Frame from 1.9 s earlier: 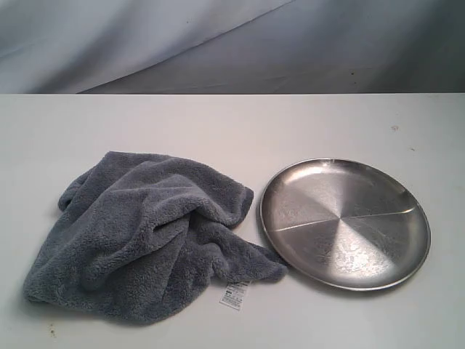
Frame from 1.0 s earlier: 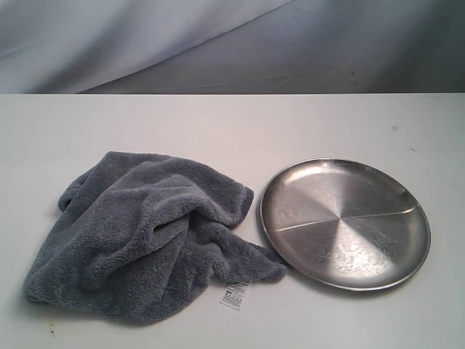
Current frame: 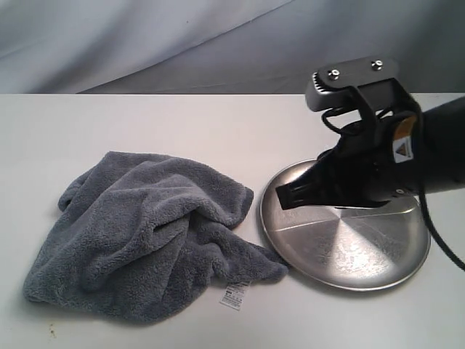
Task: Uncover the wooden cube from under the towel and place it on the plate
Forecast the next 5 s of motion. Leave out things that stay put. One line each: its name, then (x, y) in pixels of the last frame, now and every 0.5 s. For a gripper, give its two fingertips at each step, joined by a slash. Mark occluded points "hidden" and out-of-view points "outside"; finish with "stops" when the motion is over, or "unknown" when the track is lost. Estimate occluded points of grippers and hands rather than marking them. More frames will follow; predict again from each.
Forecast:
robot's right gripper: (311, 186)/(311, 186) (282, 214)/(282, 214) (272, 215)/(272, 215) (276, 166)/(276, 166) (232, 123)/(232, 123) (172, 127)/(172, 127) (111, 172)/(111, 172) (53, 237)/(53, 237) (105, 297)/(105, 297) (212, 334)/(212, 334) (310, 267)/(310, 267)

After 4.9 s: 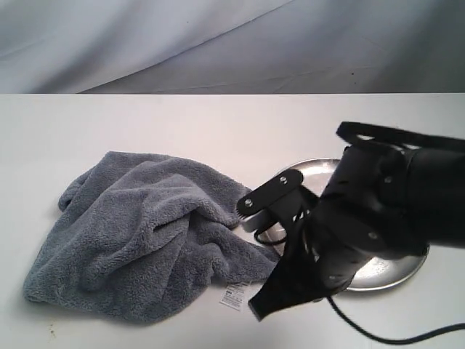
robot's right gripper: (300, 286)/(300, 286) (349, 195)/(349, 195) (287, 133)/(287, 133) (165, 143)/(165, 143) (100, 252)/(100, 252) (168, 312)/(168, 312) (244, 318)/(244, 318) (279, 246)/(279, 246) (261, 202)/(261, 202) (208, 183)/(208, 183) (196, 154)/(196, 154)

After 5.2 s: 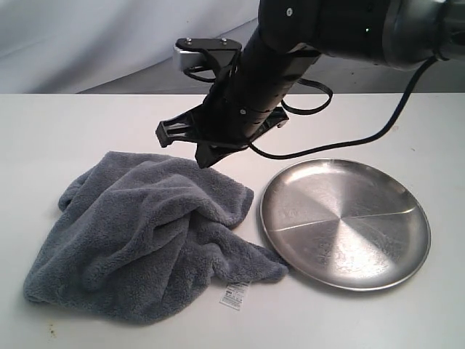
grey towel: (147, 236) (147, 236) (147, 236) (147, 236) (147, 236) (146, 234) (146, 231) (144, 219) (138, 170) (146, 113) (206, 81)
robot's right gripper: (202, 162)/(202, 162) (207, 172)/(207, 172) (184, 188)/(216, 166) (163, 188)/(209, 162) (165, 226)/(208, 202) (176, 225)/(199, 212) (179, 223)/(182, 222) (154, 141)/(157, 140) (134, 33)/(138, 32) outside outside

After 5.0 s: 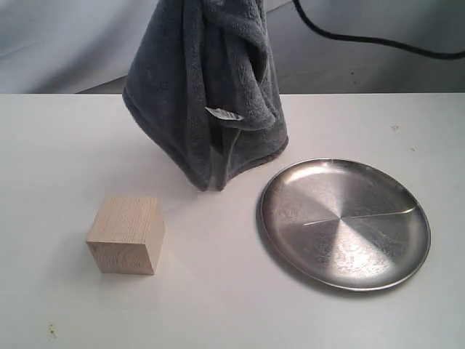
grey towel: (206, 81) (208, 148) stops
wooden cube: (126, 235) (126, 235) (126, 235) (126, 235) (126, 235) (126, 235) (126, 235) (126, 235) (126, 236) (124, 238) (121, 227)
robot's right gripper: outside (191, 109)/(194, 109) (204, 165)/(206, 165) (183, 190)/(237, 180) (174, 182)/(221, 142) (120, 212)/(159, 156) (113, 251)/(137, 187) (117, 262)/(129, 196) (125, 271)/(136, 211) (123, 267)/(135, 212) (107, 262)/(130, 208)

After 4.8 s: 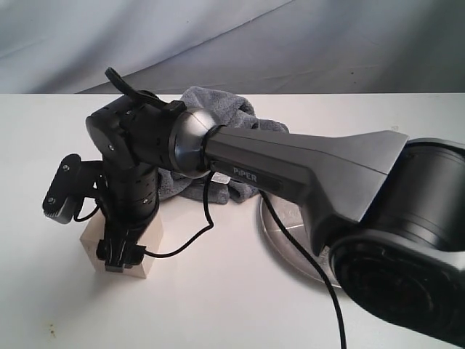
wooden cube: (122, 238) (137, 207) (202, 184) (267, 160) (328, 162) (349, 152) (350, 151) (346, 171) (345, 175) (347, 186) (352, 212)
robot's right gripper: (118, 266)/(135, 212) (91, 214)/(133, 168) (137, 157)/(193, 127) (228, 150)/(288, 133) (301, 154)/(361, 150) (318, 143)/(378, 141) (317, 142)/(376, 144) (312, 170)/(368, 170) (310, 171)/(366, 171) stops

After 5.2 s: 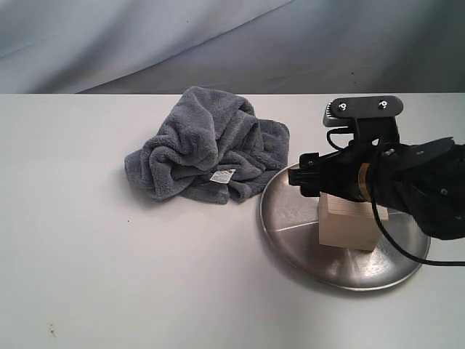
robot's right gripper: (303, 175)/(356, 173) (284, 172)/(284, 172) (294, 189)/(294, 189) (402, 176)/(402, 176) outside outside outside outside outside stops

